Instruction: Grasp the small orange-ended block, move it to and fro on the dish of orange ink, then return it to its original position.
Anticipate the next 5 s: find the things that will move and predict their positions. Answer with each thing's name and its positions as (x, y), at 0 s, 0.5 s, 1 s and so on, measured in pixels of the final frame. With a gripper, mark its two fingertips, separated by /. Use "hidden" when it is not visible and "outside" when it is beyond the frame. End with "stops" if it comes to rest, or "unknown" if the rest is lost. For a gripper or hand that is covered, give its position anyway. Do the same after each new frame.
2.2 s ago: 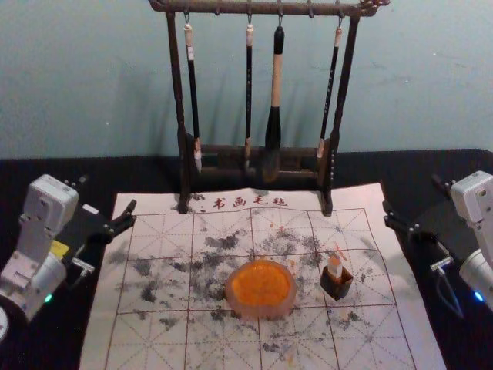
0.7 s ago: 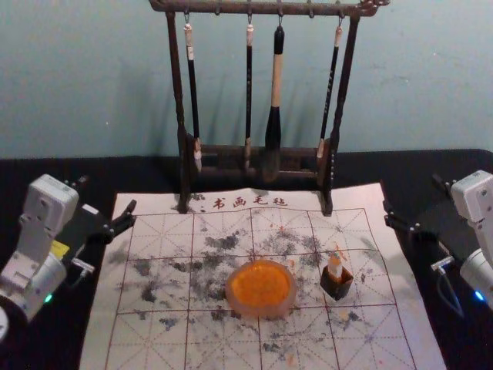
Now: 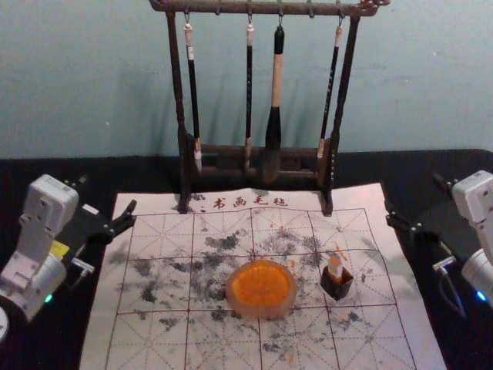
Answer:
small orange-ended block: (334, 274) (334, 274) (334, 274) (334, 274) (334, 274) (334, 274) (334, 274) (334, 275) (334, 275) (335, 267) (338, 254)
robot's right gripper: (390, 200)/(435, 176) (369, 209)/(413, 181) (331, 255)/(366, 219) (316, 273)/(348, 237) (313, 280)/(344, 246) (313, 280)/(344, 247) (316, 276)/(340, 249) (324, 268)/(334, 257) (329, 265)/(332, 261) (330, 265)/(333, 261) (336, 251)/(339, 248)

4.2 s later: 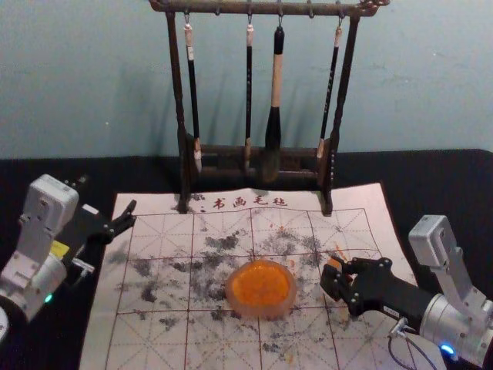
small orange-ended block: (334, 275) (337, 262) (339, 249) (332, 238) (304, 241) (275, 257) (255, 270) (244, 275) (246, 266) (259, 257) (273, 271)
robot's right gripper: (329, 265)/(332, 261) (332, 261)/(335, 257) (338, 242)/(342, 239) (335, 219)/(339, 216) (299, 226)/(302, 222) (268, 249)/(271, 244) (242, 263)/(245, 259) (235, 266)/(237, 262) (239, 255)/(242, 251) (253, 246)/(256, 242) (268, 259)/(271, 255)

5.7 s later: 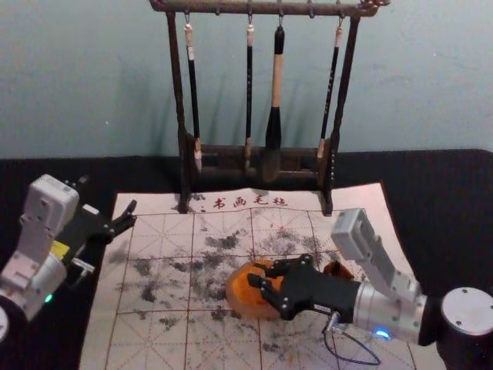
small orange-ended block: (257, 284) (261, 277) (266, 270) (269, 267) (268, 280) (256, 283) (255, 270) (267, 266) (270, 277) (256, 281) (256, 268)
robot's right gripper: (252, 273)/(254, 269) (243, 267)/(246, 262) (253, 251)/(256, 247) (267, 254)/(269, 250) (262, 272)/(264, 267) (247, 275)/(250, 270) (249, 257)/(252, 252) (264, 253)/(267, 249) (265, 268)/(268, 264) (248, 271)/(250, 267) (251, 257)/(253, 252)

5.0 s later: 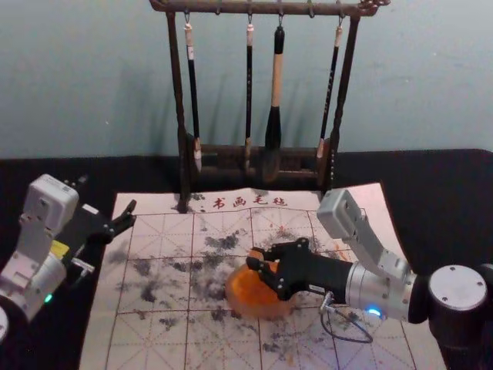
small orange-ended block: (256, 268) (265, 266) (265, 275) (254, 277) (268, 258) (296, 252) (326, 256) (343, 258) (340, 259) (336, 263) (333, 268)
robot's right gripper: (251, 257)/(253, 252) (263, 255)/(265, 250) (261, 264)/(263, 260) (247, 267)/(250, 262) (260, 247)/(263, 243) (298, 232)/(301, 228) (332, 241)/(335, 236) (340, 247)/(343, 243) (335, 247)/(338, 243) (329, 252)/(332, 248) (328, 257)/(331, 253)

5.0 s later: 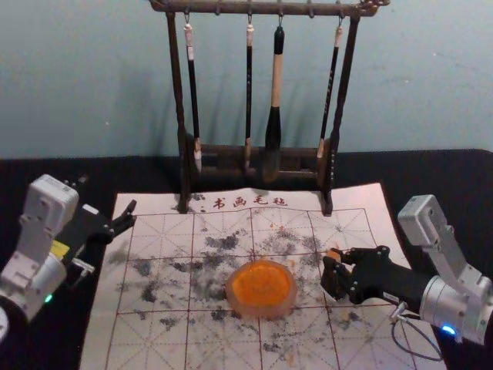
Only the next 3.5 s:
robot's right gripper: (328, 257)/(331, 253) (328, 257)/(331, 254) (323, 260)/(333, 248) (315, 268)/(340, 240) (314, 256)/(346, 220) (359, 218)/(403, 189) (377, 236)/(420, 212) (376, 235)/(420, 211)

